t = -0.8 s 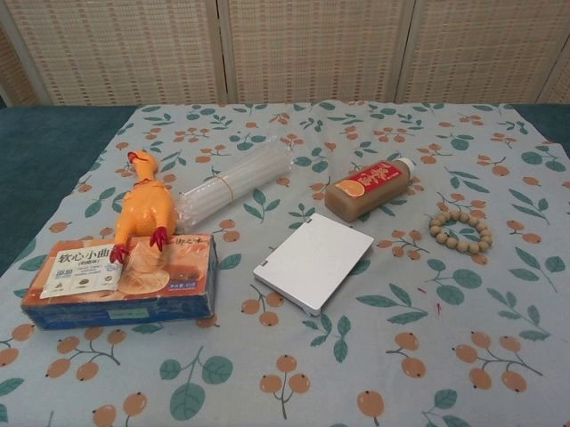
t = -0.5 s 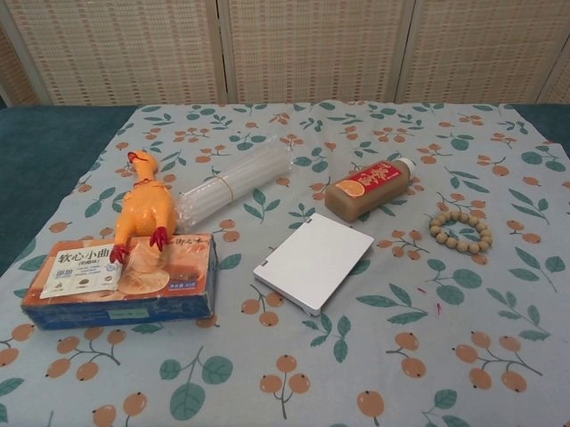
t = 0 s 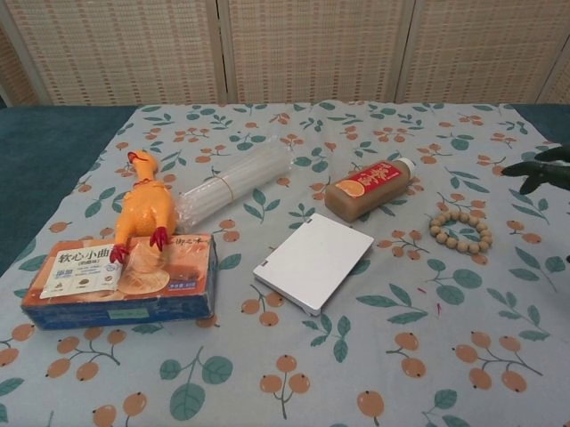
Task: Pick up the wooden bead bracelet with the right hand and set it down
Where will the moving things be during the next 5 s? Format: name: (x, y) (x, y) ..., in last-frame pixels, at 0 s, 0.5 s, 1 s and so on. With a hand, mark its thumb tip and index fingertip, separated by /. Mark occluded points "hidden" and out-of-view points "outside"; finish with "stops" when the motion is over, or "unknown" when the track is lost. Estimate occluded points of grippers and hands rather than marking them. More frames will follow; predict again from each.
wooden bead bracelet: (460, 232) (461, 233) (462, 233) (467, 233) (448, 209) (424, 207) (416, 210) (407, 221) (415, 221) (421, 218) (425, 217)
black and silver robot hand: (567, 260)/(522, 191) (520, 259)/(497, 218) (481, 258)/(476, 241) (479, 254)/(480, 246) (459, 208)/(455, 205) (437, 192)/(417, 188) (442, 168)/(405, 187) (438, 169)/(403, 198) (441, 184)/(413, 200) (444, 190)/(420, 197) (444, 189)/(421, 197)

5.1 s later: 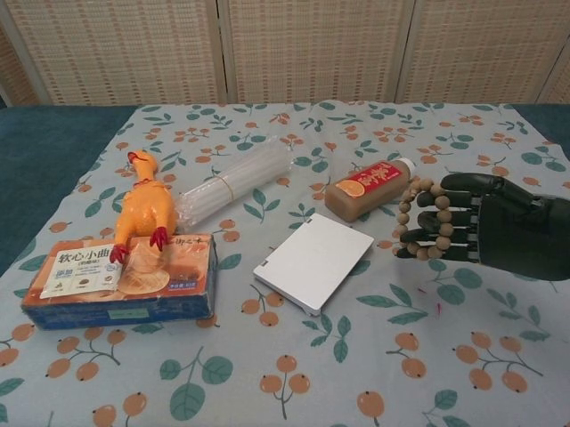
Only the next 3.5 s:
wooden bead bracelet: (425, 219) (420, 220) (421, 219) (426, 212) (440, 202) (462, 211) (480, 216) (487, 203)
black and silver robot hand: (443, 183)/(418, 199) (441, 173)/(416, 201) (436, 201)/(420, 200) (442, 206)/(428, 203) (459, 221)/(450, 220) (481, 246)/(476, 236) (516, 259)/(485, 219) (550, 256)/(479, 186)

